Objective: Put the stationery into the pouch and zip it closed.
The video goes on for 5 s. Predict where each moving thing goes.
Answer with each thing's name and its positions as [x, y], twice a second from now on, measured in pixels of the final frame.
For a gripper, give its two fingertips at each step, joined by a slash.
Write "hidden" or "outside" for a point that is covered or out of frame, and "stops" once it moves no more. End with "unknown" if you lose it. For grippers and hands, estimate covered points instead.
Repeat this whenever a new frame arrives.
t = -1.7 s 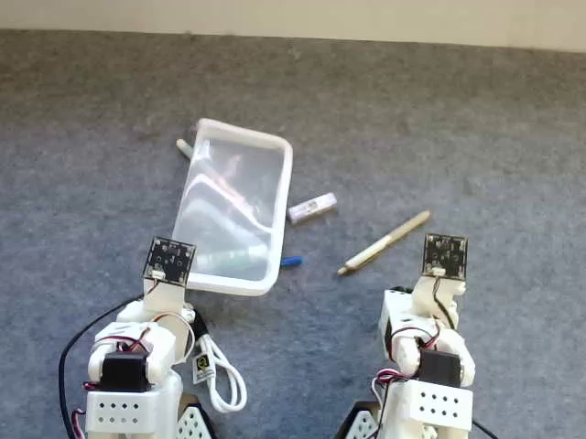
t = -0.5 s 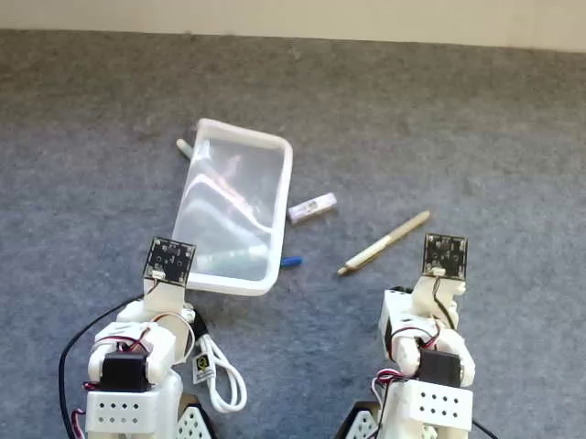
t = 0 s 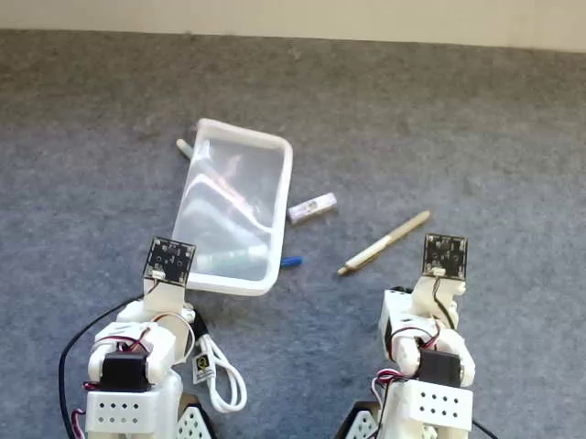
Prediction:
right gripper: [396, 289]/[402, 289] [396, 289]/[402, 289] [396, 289]/[402, 289] [396, 289]/[402, 289] [396, 289]/[402, 289] [396, 289]/[402, 289] [396, 289]/[402, 289] [396, 289]/[402, 289] [396, 289]/[402, 289] [394, 288]/[401, 288] [387, 272]/[393, 272]

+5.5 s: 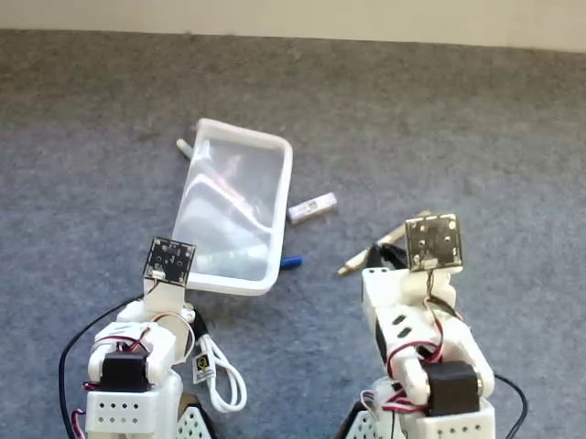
white mesh zipper pouch: [231, 209] [231, 209] [231, 209] [231, 208] [232, 207] [232, 207] [233, 205] [241, 196] [250, 188] [253, 188] [256, 187]
left gripper: [168, 302]/[175, 303] [168, 302]/[175, 303] [98, 286]/[106, 284] [76, 283]/[90, 278] [70, 284]/[91, 276] [70, 284]/[92, 273] [81, 277]/[106, 268] [115, 262]/[152, 259] [145, 254]/[192, 255] [148, 253]/[199, 250] [150, 251]/[206, 245]
right gripper: [375, 244]/[382, 245] [329, 249]/[341, 247] [260, 268]/[280, 259] [217, 300]/[242, 288] [190, 328]/[215, 313] [190, 327]/[207, 316] [196, 310]/[208, 302] [215, 280]/[226, 272] [236, 261]/[247, 254] [239, 262]/[249, 254] [242, 263]/[252, 255]

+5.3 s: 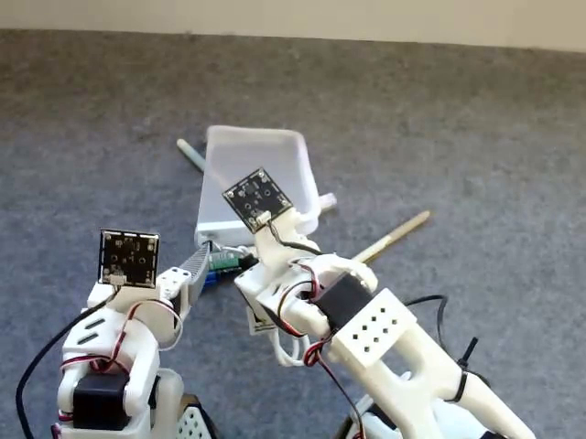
white mesh zipper pouch: [257, 187] [257, 186] [250, 186] [234, 189] [227, 189] [220, 189] [217, 189] [228, 191] [230, 198] [226, 204] [217, 211]
white pen: [215, 177] [215, 177] [215, 177] [215, 177] [213, 177] [210, 178] [209, 178] [210, 178] [210, 178] [206, 181] [201, 186]
left gripper: [152, 251]/[210, 241] [157, 243]/[205, 233] [166, 239]/[194, 232] [166, 233]/[172, 232] [159, 234]/[165, 233] [151, 234]/[158, 233] [150, 234]/[156, 233] [165, 235]/[171, 234] [162, 240]/[168, 240] [157, 241]/[164, 241] [152, 239]/[159, 238]
right gripper: [244, 263]/[254, 255] [242, 264]/[252, 256] [242, 266]/[253, 257] [252, 265]/[263, 257] [269, 256]/[281, 248] [287, 246]/[299, 239] [301, 240]/[312, 233] [295, 248]/[307, 239] [282, 256]/[296, 247] [290, 253]/[314, 240] [312, 241]/[351, 225]

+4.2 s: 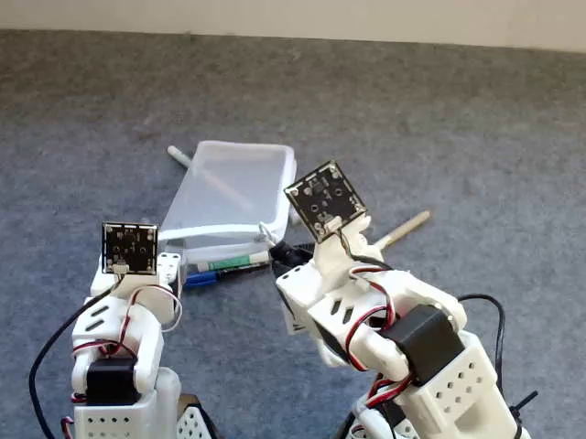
white mesh zipper pouch: [231, 200] [222, 207] [214, 214] [199, 202] [173, 191] [162, 191] stops
beige pen: [385, 242] [385, 242] [385, 242] [385, 242] [385, 242] [385, 242] [385, 242] [384, 239] [375, 233] [377, 239] [382, 246]
white pen: [210, 178] [204, 183] [198, 188] stops
left gripper: [160, 242]/[167, 242] [155, 240]/[162, 240] [150, 238]/[157, 237] [131, 211]/[137, 210] [101, 199]/[108, 197] [90, 200]/[96, 198] stops
right gripper: [277, 260]/[292, 250] [299, 248]/[329, 234] [321, 237]/[365, 218] [349, 221]/[398, 207] [368, 220]/[413, 214] [385, 219]/[426, 221] [396, 218]/[431, 226] [397, 218]/[428, 225] [396, 216]/[424, 225] [396, 218]/[422, 227] [397, 219]/[418, 229]

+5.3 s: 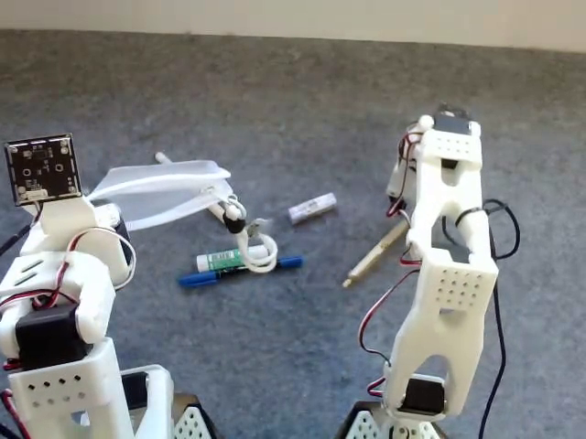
beige pen: [382, 247] [387, 252] [390, 251] [392, 250] [389, 254] [370, 249] [316, 233] [255, 205] [212, 170] [195, 166] [178, 180]
right gripper: [397, 219]/[414, 229] [399, 218]/[412, 224] [400, 213]/[412, 218] [403, 207]/[415, 213] [402, 203]/[414, 208] [378, 195]/[392, 198] [312, 178]/[328, 176] [258, 153]/[280, 146] [215, 125]/[239, 117] [201, 128]/[225, 121] [187, 157]/[208, 149]

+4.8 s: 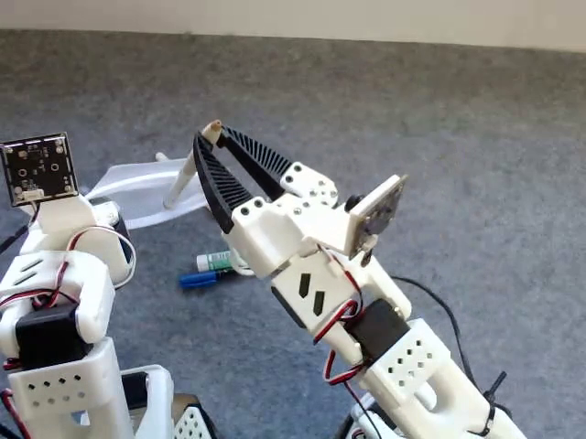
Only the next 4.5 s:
beige pen: [189, 168] [167, 194] [155, 209] [164, 200] [172, 193] stops
right gripper: [197, 134]/[221, 127] [175, 184]/[193, 173] [168, 213]/[182, 200] [189, 203]/[206, 189] [216, 190]/[236, 176] [273, 163]/[293, 152] [296, 177]/[317, 173] [316, 192]/[338, 195] [314, 194]/[334, 200] [311, 196]/[330, 205]

